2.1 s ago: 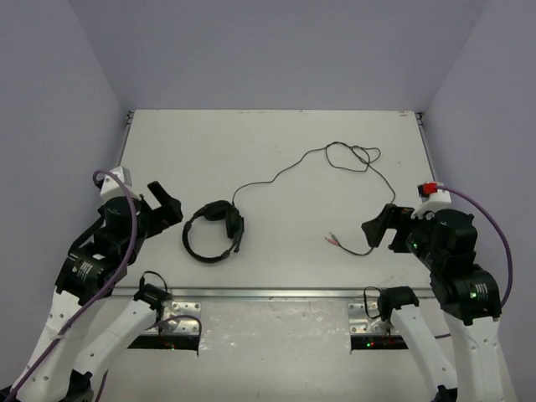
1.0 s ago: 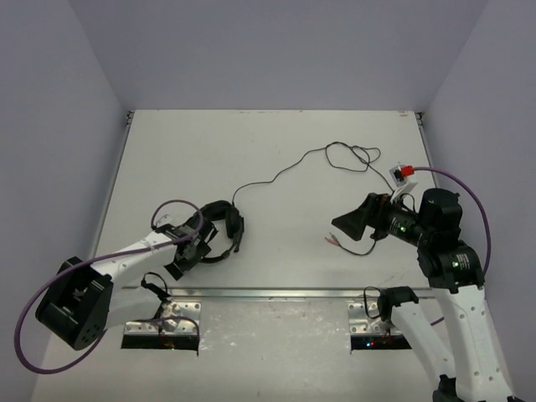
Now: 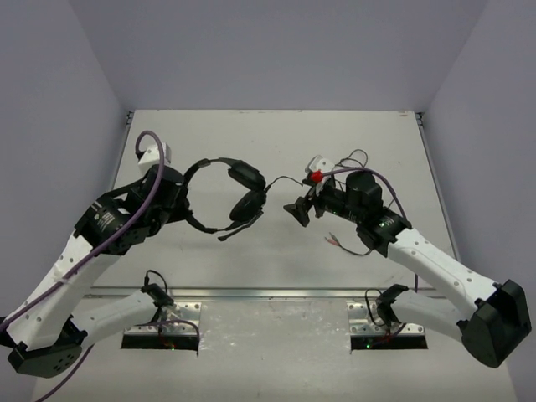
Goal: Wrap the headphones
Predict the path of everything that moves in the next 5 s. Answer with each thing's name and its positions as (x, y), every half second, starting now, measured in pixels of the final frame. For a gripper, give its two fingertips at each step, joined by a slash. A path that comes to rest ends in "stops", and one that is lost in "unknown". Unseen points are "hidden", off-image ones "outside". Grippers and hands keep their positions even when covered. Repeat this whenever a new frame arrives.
black wired headphones: (228, 196) (228, 201) (214, 183) (190, 155) (180, 115) (196, 125) (229, 163) (269, 200) (286, 221) (293, 228) (279, 217)
robot's left gripper: (182, 207)/(183, 207) (184, 209)/(185, 209) (183, 200)/(183, 200) (177, 179)/(178, 179) (168, 157)/(168, 156) (163, 156)/(163, 156) (195, 185)/(195, 184) (227, 204)/(228, 204) (249, 214)/(250, 214) (253, 216)/(254, 216) (240, 186)/(241, 187)
robot's right gripper: (285, 206)/(301, 182) (289, 190)/(295, 183) (268, 193)/(274, 182) (238, 200)/(239, 198) (215, 228)/(215, 228) (212, 235)/(212, 235) (232, 228)/(232, 228) (279, 193)/(279, 193) (308, 164)/(308, 164) (307, 163)/(307, 163) (273, 175)/(275, 171)

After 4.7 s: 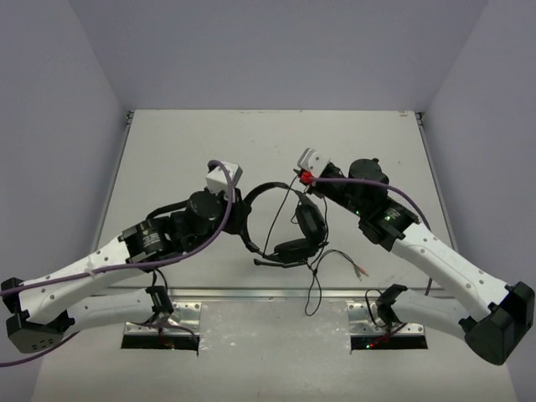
black wired headphones: (287, 225) (271, 209) (255, 192) (251, 186) (250, 182) (232, 159) (239, 159) (277, 194) (291, 207) (280, 207) (274, 203)
robot's left gripper: (246, 208)/(246, 208) (234, 175)/(234, 176) (203, 170)/(204, 170) (197, 175)/(198, 175) (208, 183)/(208, 183) (190, 168)/(191, 167) (197, 167)/(198, 167) (239, 198)/(239, 198) (248, 202)/(249, 202) (237, 205)/(238, 205) (225, 199)/(226, 199)
robot's right gripper: (295, 169)/(297, 165) (260, 185)/(261, 184) (266, 190)/(274, 177) (266, 191)/(276, 174) (270, 182)/(270, 182) (306, 203)/(306, 203) (296, 211)/(315, 202) (290, 207)/(300, 186) (281, 192)/(284, 183) (282, 160)/(282, 160) (280, 159)/(280, 159)

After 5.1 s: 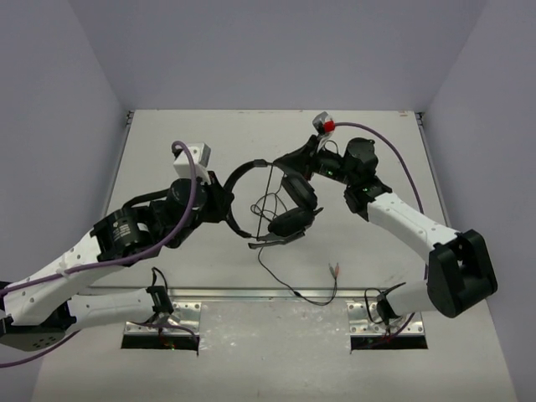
black wired headphones: (274, 203) (270, 132) (251, 96) (248, 106) (257, 156) (275, 211) (275, 213) (278, 201) (269, 151) (242, 99) (233, 138)
robot's left gripper: (227, 196)/(228, 196) (222, 138)/(223, 138) (206, 109)/(207, 108) (195, 122)/(196, 121) (212, 165)/(213, 165) (231, 208)/(232, 208) (235, 206)/(235, 207) (229, 188)/(229, 188) (217, 146)/(218, 146) (188, 110)/(189, 109) (183, 149)/(183, 148)
robot's right gripper: (278, 161)/(278, 161) (230, 184)/(231, 182) (232, 215)/(232, 215) (258, 244)/(258, 244) (261, 214)/(261, 214) (307, 178)/(307, 178) (299, 166)/(299, 166) (282, 173)/(284, 169) (243, 200)/(245, 196) (244, 241)/(244, 241) (241, 235)/(241, 235)

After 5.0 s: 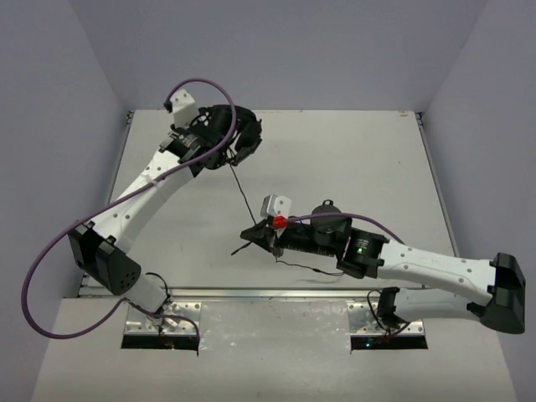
black wired headphones: (232, 137) (259, 174) (286, 211) (271, 184) (240, 116) (218, 86) (216, 123) (251, 174) (274, 220) (270, 225) (261, 197)
robot's left gripper: (183, 149)/(183, 148) (230, 195)/(231, 196) (251, 202)/(252, 202) (230, 178)/(231, 178) (186, 127)/(187, 127) (178, 95)/(179, 95) (166, 139)/(167, 139) (212, 183)/(213, 183) (245, 204)/(245, 205) (241, 212)/(242, 213) (208, 187)/(209, 187)
robot's right gripper: (241, 235)/(241, 235) (272, 172)/(272, 172) (311, 153)/(311, 153) (285, 167)/(288, 162) (254, 199)/(254, 199) (266, 273)/(266, 273) (254, 259)/(254, 259) (271, 160)/(271, 160) (307, 126)/(307, 126) (326, 129)/(326, 129) (316, 152)/(316, 152)

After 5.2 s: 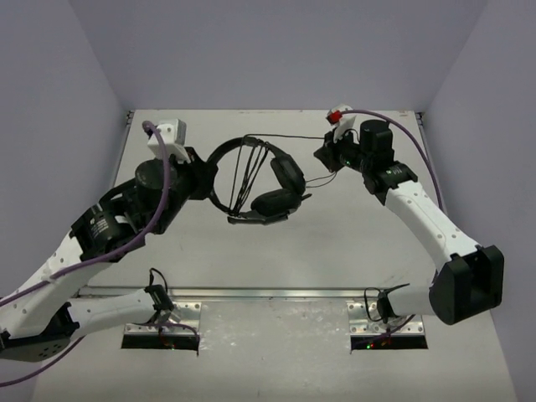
black wired headphones: (259, 181) (269, 217) (270, 216) (274, 220) (265, 199) (242, 132) (230, 133) (229, 156) (251, 191) (270, 220) (258, 217)
robot's left gripper: (209, 169)/(210, 169) (228, 198)/(229, 198) (227, 204)/(228, 205) (236, 209)/(237, 209) (222, 182)/(223, 182) (186, 139)/(187, 138) (176, 151)/(177, 150) (181, 162)/(182, 161) (211, 190)/(211, 190) (235, 218)/(236, 218) (219, 210)/(220, 210)
robot's right gripper: (317, 153)/(317, 153) (338, 129)/(338, 129) (336, 132)/(336, 132) (331, 136)/(331, 136) (286, 176)/(286, 176) (223, 235)/(223, 235) (220, 241)/(220, 241) (233, 235)/(233, 235) (252, 188)/(252, 188) (277, 180)/(278, 180) (279, 185)/(281, 181)

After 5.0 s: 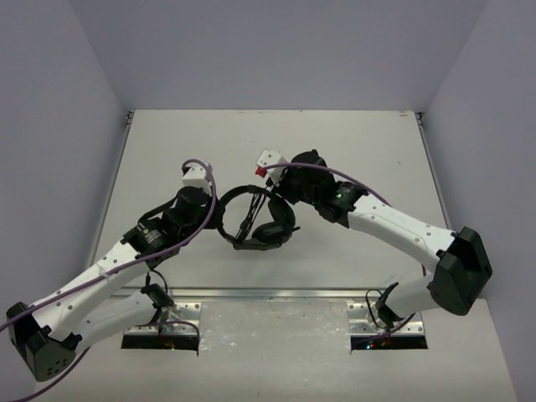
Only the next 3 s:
black wired headphones: (258, 218) (261, 196) (237, 176) (219, 167) (221, 180) stops
robot's left gripper: (220, 211)/(221, 211) (219, 185)/(220, 185) (201, 179)/(202, 179) (188, 170)/(188, 170) (191, 178)/(195, 177) (170, 176)/(196, 171) (120, 171)/(153, 159)
robot's right gripper: (278, 185)/(280, 182) (283, 187)/(291, 178) (304, 209)/(323, 203) (304, 229)/(324, 224) (302, 232)/(321, 225) (306, 228)/(327, 221) (361, 195)/(396, 192)

